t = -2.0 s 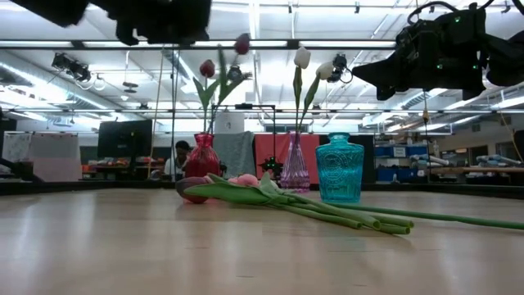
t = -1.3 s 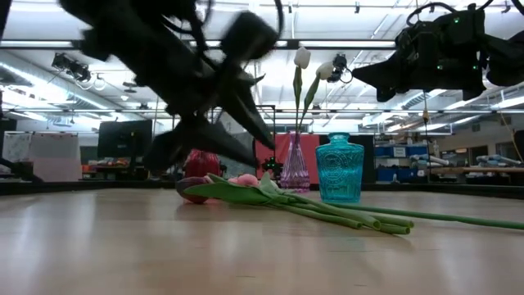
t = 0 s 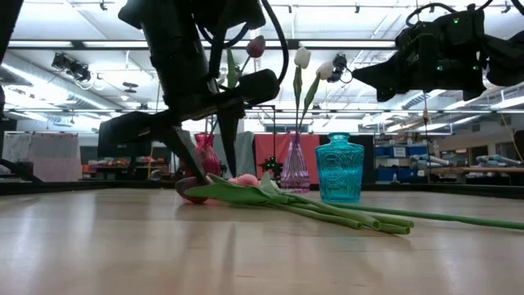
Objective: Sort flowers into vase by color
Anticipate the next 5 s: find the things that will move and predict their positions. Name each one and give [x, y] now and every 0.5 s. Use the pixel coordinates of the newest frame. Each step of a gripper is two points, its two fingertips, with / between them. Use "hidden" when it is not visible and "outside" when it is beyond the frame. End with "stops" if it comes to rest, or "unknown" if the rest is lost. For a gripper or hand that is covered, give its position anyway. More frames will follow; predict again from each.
dark red tulip with long stem: [295, 201] [295, 202] [293, 201] [293, 201] [294, 201] [298, 201] [299, 200] [302, 199] [305, 198] stops
white tulip: [309, 202] [309, 202] [311, 202] [311, 202] [312, 202] [316, 201] [317, 200] [324, 199] [334, 197] stops
pink tulip: [299, 200] [299, 200] [299, 200] [299, 200] [299, 200] [301, 200] [302, 199] [306, 199] [312, 198] stops
pink tulip: [270, 202] [270, 202] [270, 202] [270, 202] [270, 202] [271, 202] [275, 202] [282, 202] [291, 202] stops
pink tulip: [299, 205] [299, 205] [299, 205] [299, 205] [299, 205] [302, 205] [304, 204] [309, 202] [316, 201] stops
robot's left gripper: [208, 186]/[235, 177] [208, 193]/[234, 186] [220, 186]/[232, 183] [236, 163]/[244, 161] [237, 191]/[267, 182] [260, 200]/[297, 184] [259, 211]/[295, 197] [260, 210]/[295, 196] [300, 194]/[330, 175] [311, 139]/[325, 128] [303, 69]/[309, 66]
robot's right gripper: [352, 73]/[352, 74] [352, 72]/[352, 73] [352, 72]/[352, 72] [352, 72]/[352, 72] [352, 71]/[352, 72] [352, 71]/[352, 72] [352, 71]/[352, 72] [352, 70]/[352, 71] [352, 70]/[352, 71] [359, 42]/[358, 42] [359, 70]/[358, 71]

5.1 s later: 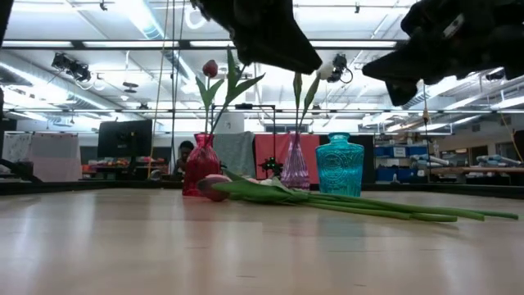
white tulip: [336, 197] [336, 197] [336, 197] [336, 197] [340, 198] [343, 198] [346, 198] [348, 197] [348, 197] [347, 197] [331, 111]
robot's left gripper: [312, 70]/[318, 66] [263, 31]/[266, 21] [220, 40]/[220, 29] [193, 72]/[194, 69] [192, 70]/[193, 67] [191, 44]/[187, 36] [187, 43]/[182, 34] [186, 48]/[181, 39] [186, 50]/[181, 41] [186, 51]/[181, 42] [187, 43]/[182, 33]
robot's right gripper: [364, 70]/[363, 71] [350, 85]/[350, 86] [332, 165]/[332, 165] [314, 190]/[317, 188] [316, 214]/[320, 212] [324, 157]/[324, 156] [328, 87]/[329, 87] [315, 169]/[324, 172] [322, 191]/[337, 190] [327, 208]/[334, 206] [318, 104]/[319, 104]

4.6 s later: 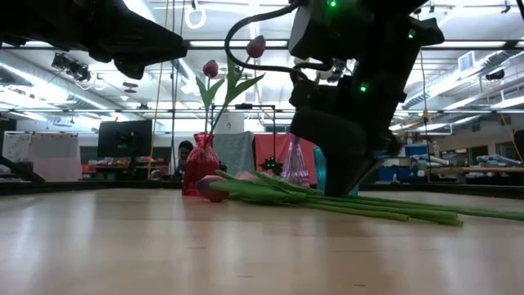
white tulip: [346, 197] [328, 89] [309, 3] [293, 3] [276, 4] [261, 5] [260, 7] [269, 12] [283, 19] [303, 34] [320, 48]
robot's left gripper: [186, 51]/[181, 42] [187, 42]/[183, 31] [241, 8]/outside [279, 9]/outside [281, 12]/[281, 12] [263, 59]/[263, 59] [250, 85]/[250, 85] [246, 92]/[246, 92] [249, 86]/[250, 83] [236, 68]/[238, 62] [215, 63]/[218, 60]
robot's right gripper: [330, 207]/[332, 206] [315, 65]/[316, 66] outside outside outside outside outside outside [281, 3]/[281, 4] [302, 24]/[303, 24] [324, 38]/[325, 38]

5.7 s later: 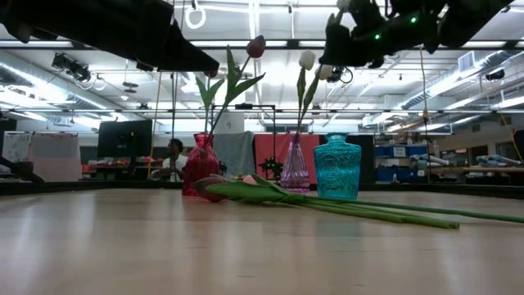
white tulip: [321, 65] [298, 85] [296, 94] [298, 102] [299, 105] [299, 105] [299, 105] hidden hidden hidden hidden
robot's left gripper: [212, 67]/[218, 66] [213, 67]/[218, 66] [213, 68]/[218, 67] [213, 69]/[218, 68] [212, 70]/[217, 70] [212, 65]/[216, 63] [178, 57]/[180, 55] [168, 59]/[169, 56] stops
robot's right gripper: [319, 61]/[319, 61] [295, 85]/[295, 85] [288, 113]/[289, 113] [292, 114]/[297, 114] [303, 63]/[307, 68] [277, 100]/[281, 106] [263, 158]/[267, 158] [257, 164]/[263, 163] [261, 177]/[269, 174] [253, 182]/[260, 181] [255, 194]/[260, 193]

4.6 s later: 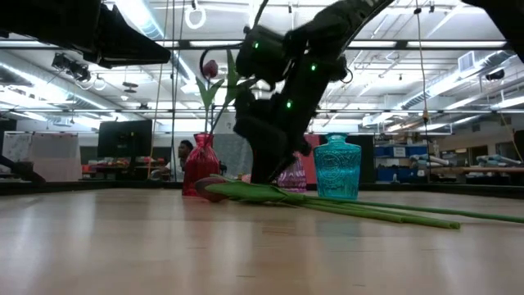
pink tulip: [311, 199] [310, 200] [309, 200] [309, 200] [309, 200] [309, 177] [303, 67] [309, 7] [326, 20] [324, 51] [322, 82]
pink tulip: [289, 202] [286, 202] [286, 202] [286, 202] [282, 202] [274, 202] stops
pink tulip: [316, 202] [316, 202] [316, 202] [316, 202] [315, 203] [305, 203] stops
robot's right gripper: [252, 190]/[259, 189] [255, 194]/[259, 194] [253, 173]/[254, 173] [254, 179]/[263, 180] [254, 197]/[264, 197] [251, 175]/[252, 176] [254, 46]/[254, 47] outside outside [316, 24]/[319, 29] [345, 64]/[347, 77]

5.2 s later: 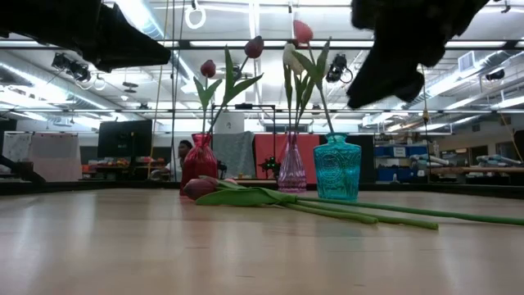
dark red tulip with long stem: [295, 199] [295, 199] [294, 199] [286, 183] [269, 101] [251, 19] [238, 2] [232, 2] [219, 2] [188, 4] [170, 5]
robot's left gripper: [168, 59]/[170, 54] [169, 55]/[167, 45] [170, 63]/[168, 53] [172, 57]/[170, 45] [171, 56]/[169, 45] [179, 42]/[174, 27] [212, 6]/outside outside outside [199, 33]/[199, 33] [185, 25]/[185, 25]
robot's right gripper: [348, 96]/[349, 107] [310, 176]/[314, 172] [294, 197]/[299, 192] [304, 201]/[304, 200] [295, 108]/[295, 108] [246, 2]/[246, 2] outside outside outside outside/[311, 9] [364, 13]/[363, 21]

